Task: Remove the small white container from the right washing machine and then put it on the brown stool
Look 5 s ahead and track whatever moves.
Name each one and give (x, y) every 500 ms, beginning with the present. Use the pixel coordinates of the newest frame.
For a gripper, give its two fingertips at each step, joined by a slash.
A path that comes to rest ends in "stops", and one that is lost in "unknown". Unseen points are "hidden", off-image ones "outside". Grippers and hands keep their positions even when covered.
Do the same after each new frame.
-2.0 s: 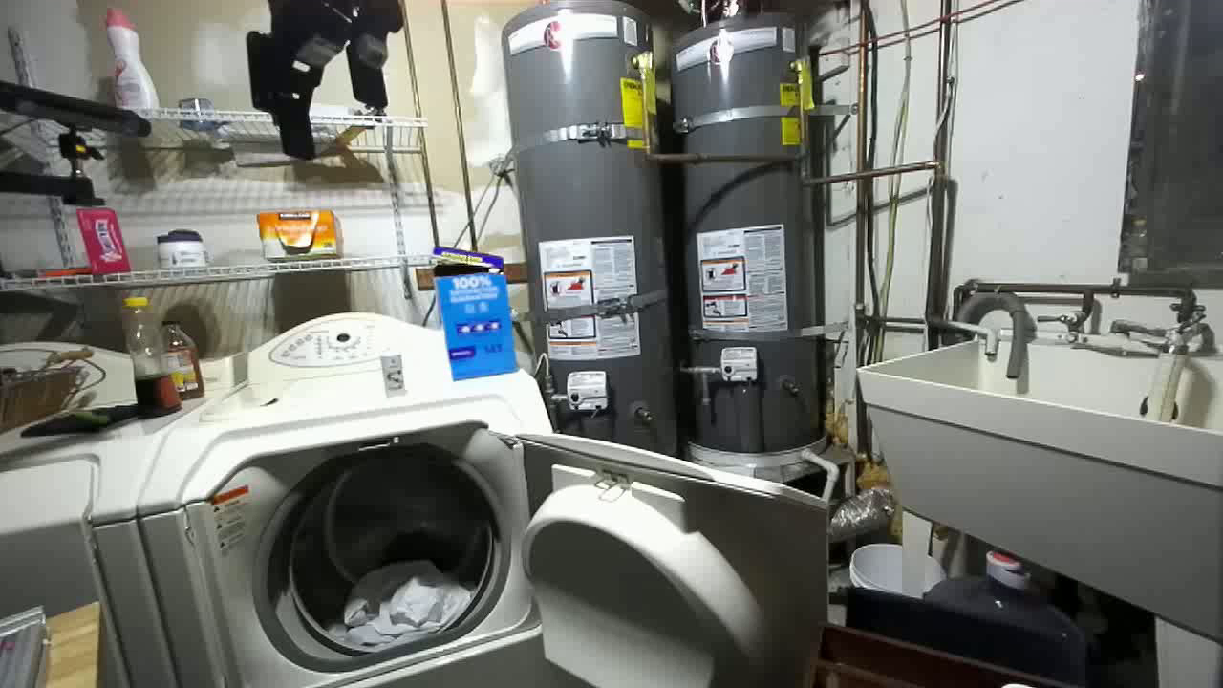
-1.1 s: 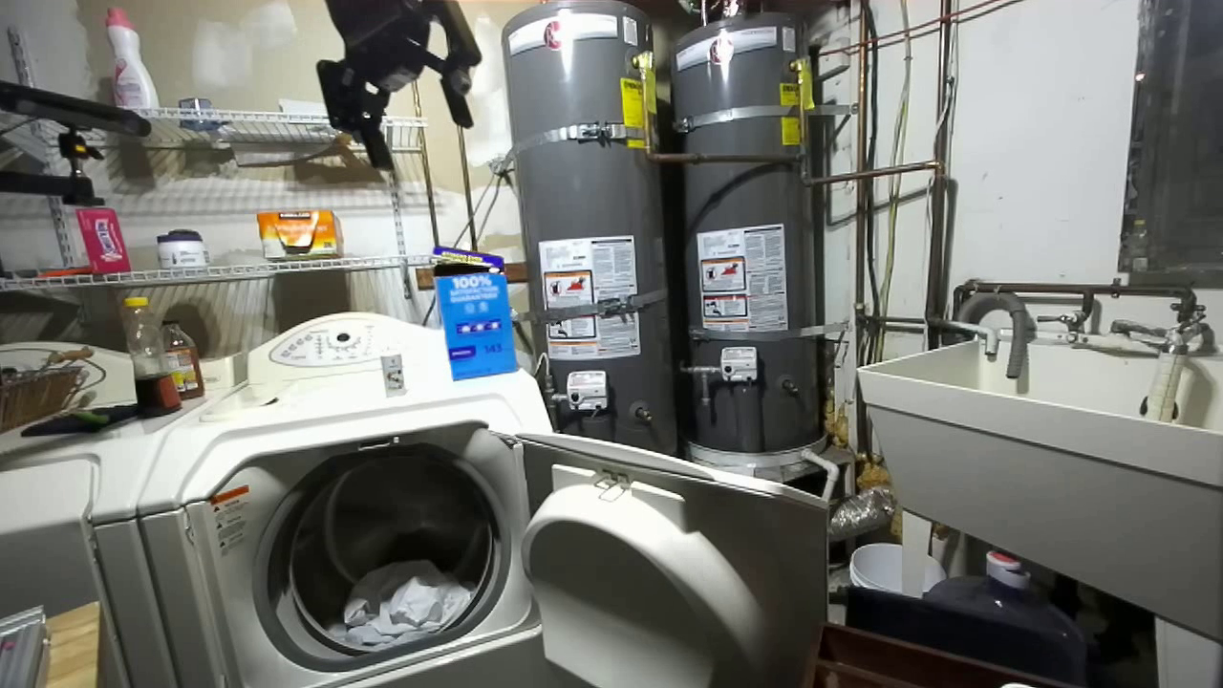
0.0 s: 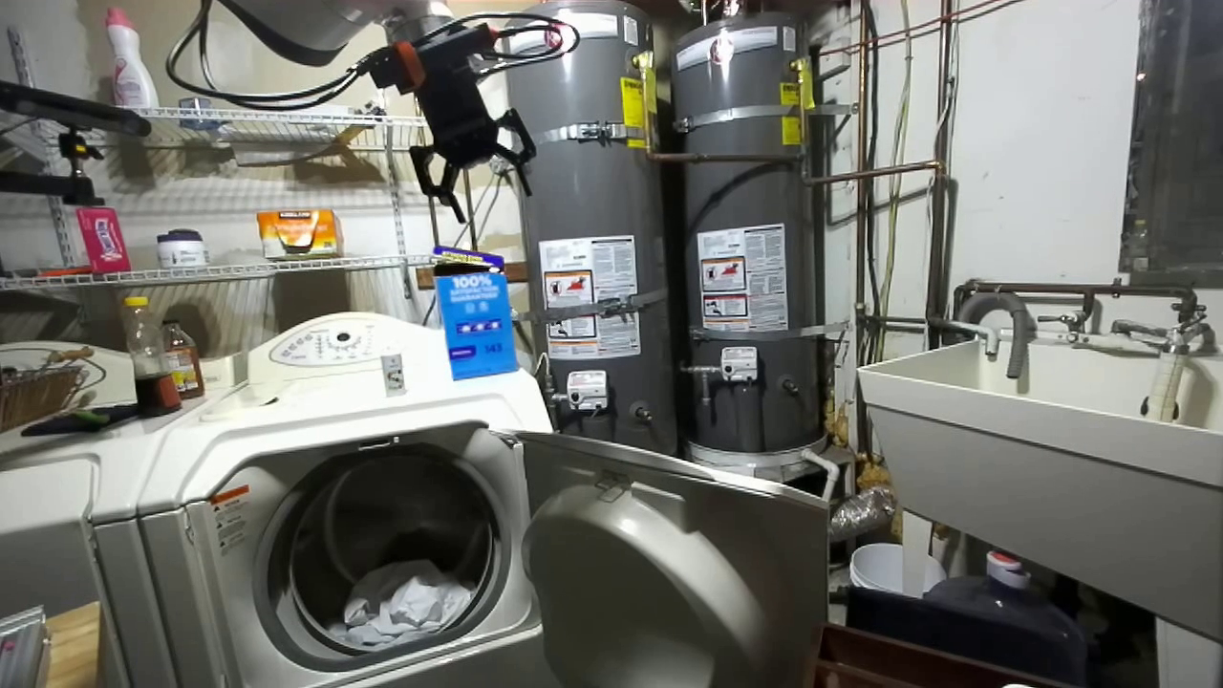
gripper: (527, 199)/(465, 223) (486, 229)/(430, 249) (366, 273)/(311, 285) (362, 285)/(308, 297) (380, 310)/(331, 318) (395, 320)/(355, 323) (374, 332)/(334, 337) (392, 343)/(352, 348) (401, 354)/(361, 358) stops

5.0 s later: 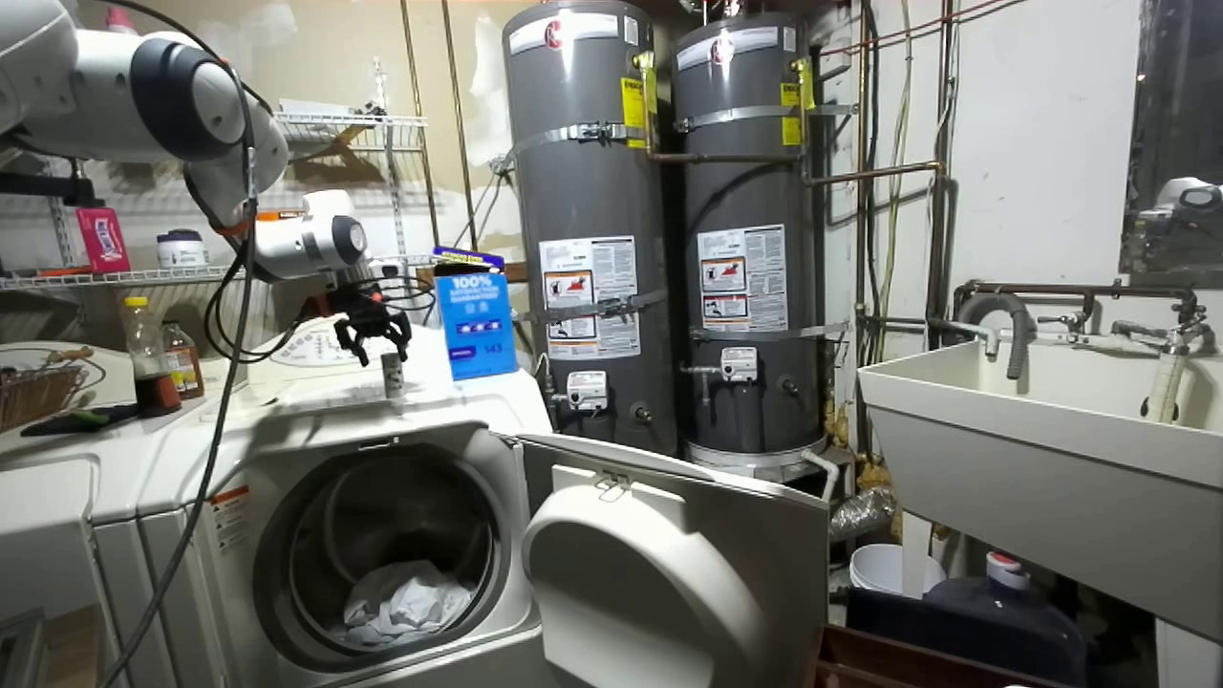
small white container: (394, 375) (395, 375) (400, 367) (412, 356) (414, 366) (440, 370) (466, 375) (498, 383) (550, 404) (604, 422) (664, 430)
gripper: (403, 360)/(367, 364) (401, 366)/(383, 369) (404, 355)/(387, 357) (416, 346)/(404, 347) (410, 357)/(401, 357) (434, 359)/(429, 359) (471, 363)/(474, 363) (473, 366)/(485, 365) (509, 377)/(526, 376) (585, 412)/(616, 408) (627, 436)/(662, 430)

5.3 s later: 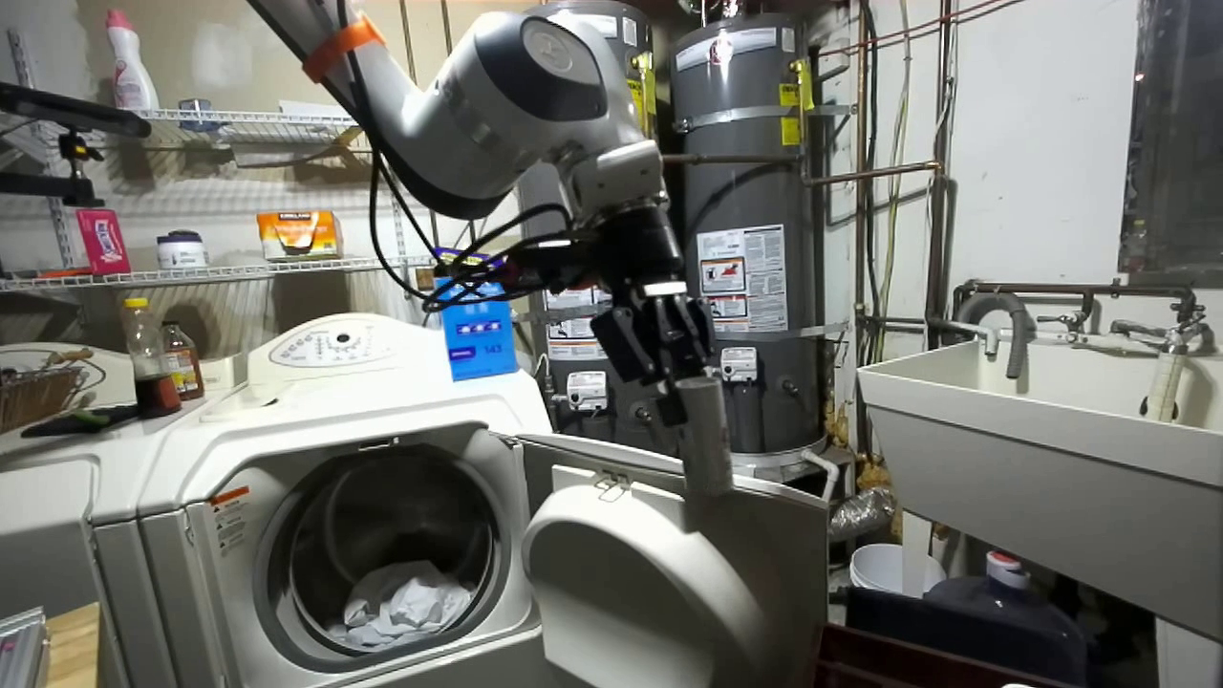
small white container: (703, 436) (790, 499) (877, 563) (934, 606) hidden hidden hidden hidden hidden hidden hidden
gripper: (677, 425)/(704, 413) (835, 510)/(853, 490) (885, 595)/(902, 571) (944, 634)/(941, 598) outside outside outside outside outside outside outside

